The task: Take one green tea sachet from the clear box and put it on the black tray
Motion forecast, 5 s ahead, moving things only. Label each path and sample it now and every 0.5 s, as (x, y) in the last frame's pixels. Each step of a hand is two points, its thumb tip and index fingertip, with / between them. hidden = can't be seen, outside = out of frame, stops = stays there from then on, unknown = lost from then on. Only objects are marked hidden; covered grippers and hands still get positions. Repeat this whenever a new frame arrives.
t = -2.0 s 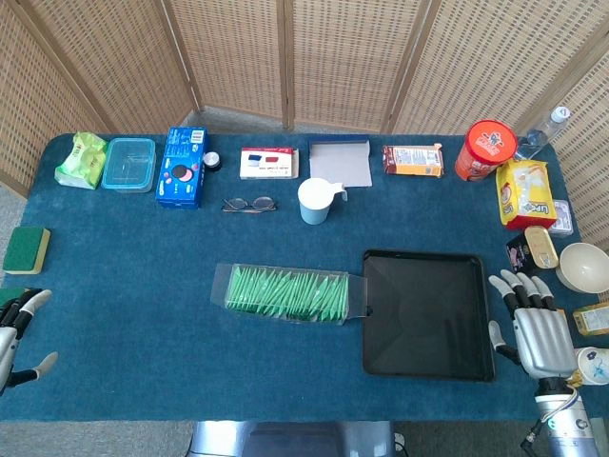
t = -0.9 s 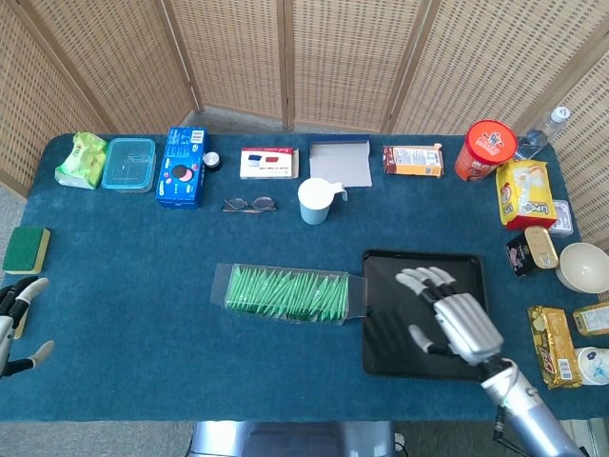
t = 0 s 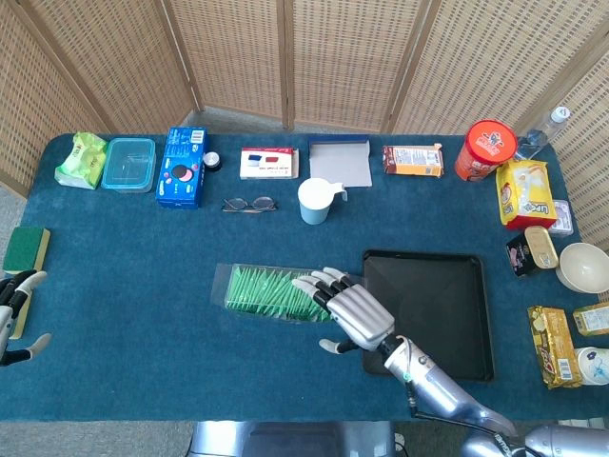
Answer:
clear box of tea sachets: (288, 293) (288, 293) (288, 292) (289, 291) (289, 291) (290, 291) (292, 287) (293, 282) stops
right robot hand: (322, 342)/(293, 282) (308, 334)/(282, 275) (314, 311)/(290, 256) (317, 294)/(297, 251) (317, 281)/(301, 252) (317, 264)/(309, 261) (320, 255)/(312, 252) (326, 247)/(311, 223) (328, 252)/(312, 207) (326, 271)/(309, 221) (325, 299)/(302, 260)

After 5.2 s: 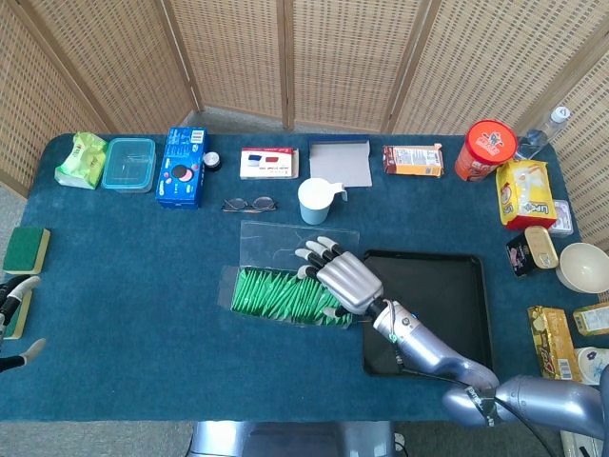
right robot hand: (324, 310)/(300, 276) (325, 312)/(302, 280) (321, 314)/(296, 282) (321, 309)/(297, 278) (320, 301)/(300, 276) (315, 294)/(302, 277) (314, 288)/(308, 280) (314, 288)/(310, 283) (314, 287)/(310, 282) (316, 284)/(312, 279) (317, 282)/(310, 276)

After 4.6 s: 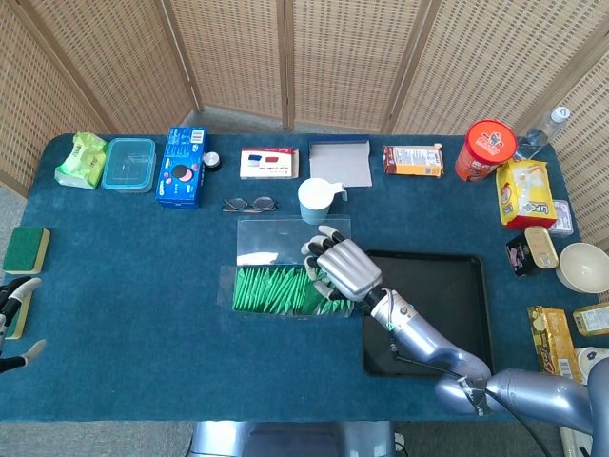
green tea sachet: (313, 295) (313, 294) (314, 293) (315, 291) (317, 289) (322, 282) (336, 273) (363, 270) (403, 278) (427, 288) (426, 290)
left robot hand: (45, 342)/(40, 280) (45, 342)/(40, 280) (45, 341)/(39, 279) (45, 341)/(39, 278) (45, 340)/(39, 277) (46, 340)/(40, 276) (49, 338)/(44, 276) (52, 337)/(45, 275) (52, 338)/(46, 275) (52, 341)/(47, 276) (54, 351)/(49, 286)
right robot hand: (316, 283)/(312, 278) (317, 282)/(309, 276) (318, 279)/(310, 273) (320, 276)/(311, 271) (320, 272)/(313, 269) (327, 266)/(319, 263) (346, 258)/(338, 256) (373, 256)/(365, 253) (412, 265)/(405, 261) (448, 277)/(436, 261) (472, 274)/(464, 236)

